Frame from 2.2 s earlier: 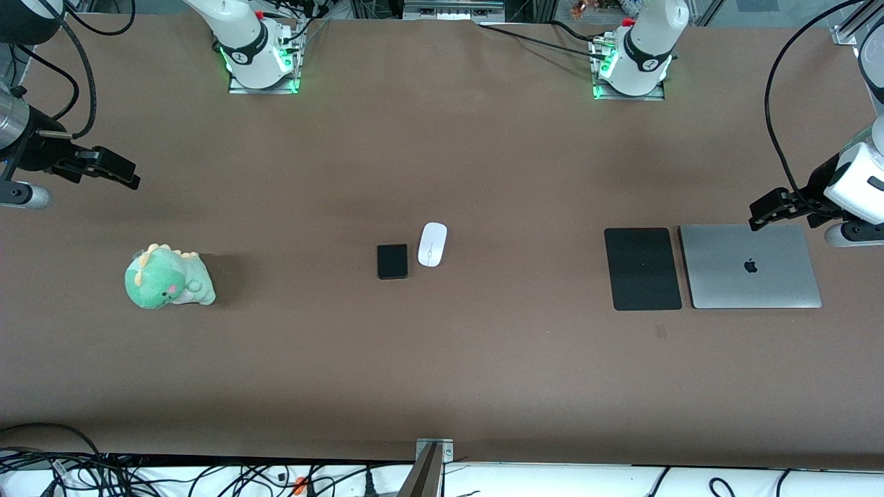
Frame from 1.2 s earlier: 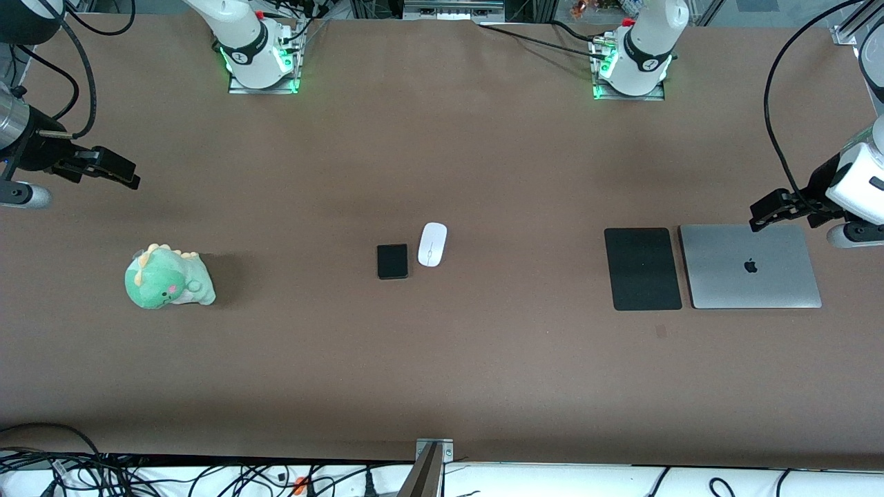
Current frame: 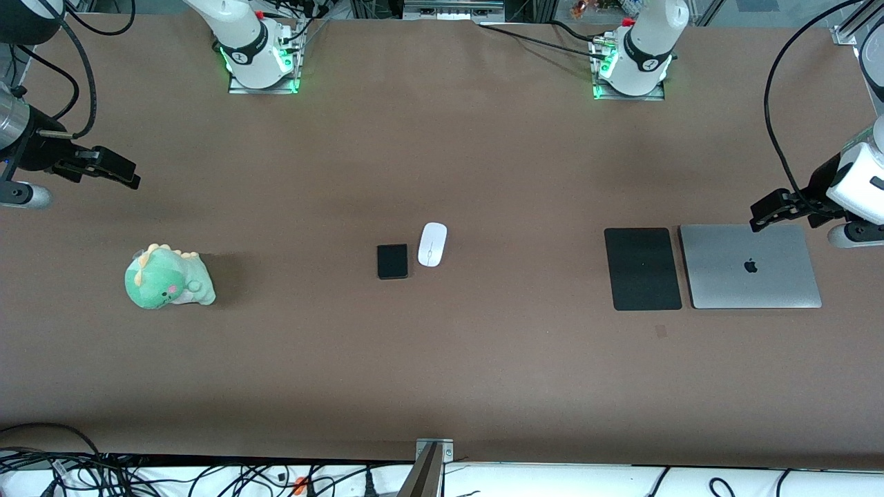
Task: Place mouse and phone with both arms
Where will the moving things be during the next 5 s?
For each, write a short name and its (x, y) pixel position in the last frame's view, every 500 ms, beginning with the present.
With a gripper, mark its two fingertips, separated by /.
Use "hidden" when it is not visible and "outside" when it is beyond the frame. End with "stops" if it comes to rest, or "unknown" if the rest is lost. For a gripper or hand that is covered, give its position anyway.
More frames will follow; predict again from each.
robot's left gripper: (754, 226)/(809, 222) (754, 226)/(809, 222) (754, 226)/(809, 222) (754, 226)/(809, 222) (724, 231)/(775, 227) (591, 242)/(636, 244) (486, 239)/(527, 244) (427, 232)/(464, 239) (418, 227)/(452, 234) (417, 231)/(451, 238) (416, 235)/(450, 241)

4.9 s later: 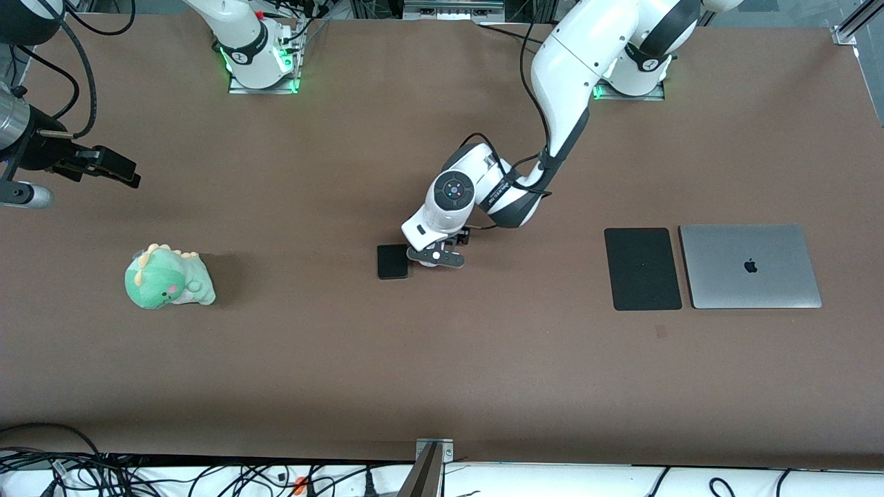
white computer mouse: (432, 244) (440, 252) (447, 259) hidden (624, 297) (644, 288) (641, 270) stops
robot's left gripper: (417, 235)/(450, 241) (421, 238)/(445, 242) (424, 243)/(447, 246) (481, 278)/(506, 277) (579, 292)/(605, 293) (638, 282)/(663, 285) (628, 265)/(650, 268) (624, 265)/(658, 269) (657, 281)/(696, 283) (714, 274)/(762, 275) (769, 226)/(824, 225)
robot's right gripper: (83, 176)/(135, 183) (83, 176)/(135, 183) (83, 176)/(135, 183) (83, 176)/(135, 183) (93, 178)/(145, 183) (178, 206)/(227, 211) (268, 241)/(312, 246) (329, 262)/(368, 263) (368, 260)/(404, 258) (375, 262)/(410, 260) (377, 263)/(412, 260)

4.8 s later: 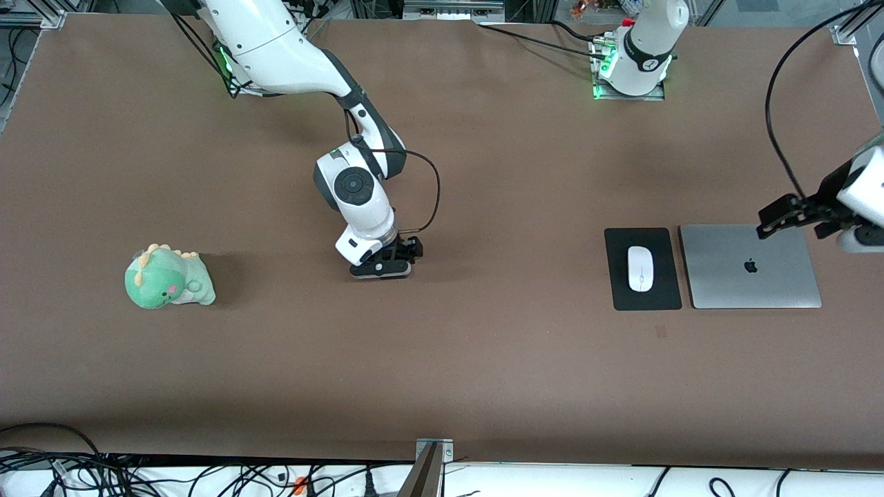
small black phone: (392, 261) (376, 265) (360, 269) (320, 278) (279, 281) (255, 283) stops
robot's right gripper: (377, 263)/(411, 260) (380, 264)/(409, 261) (365, 263)/(394, 261) (299, 282)/(330, 277) (260, 282)/(290, 282) (236, 286)/(266, 285) (234, 285)/(270, 284) (224, 290)/(262, 290) (190, 271)/(232, 271) (138, 219)/(182, 219) (86, 190)/(138, 191)

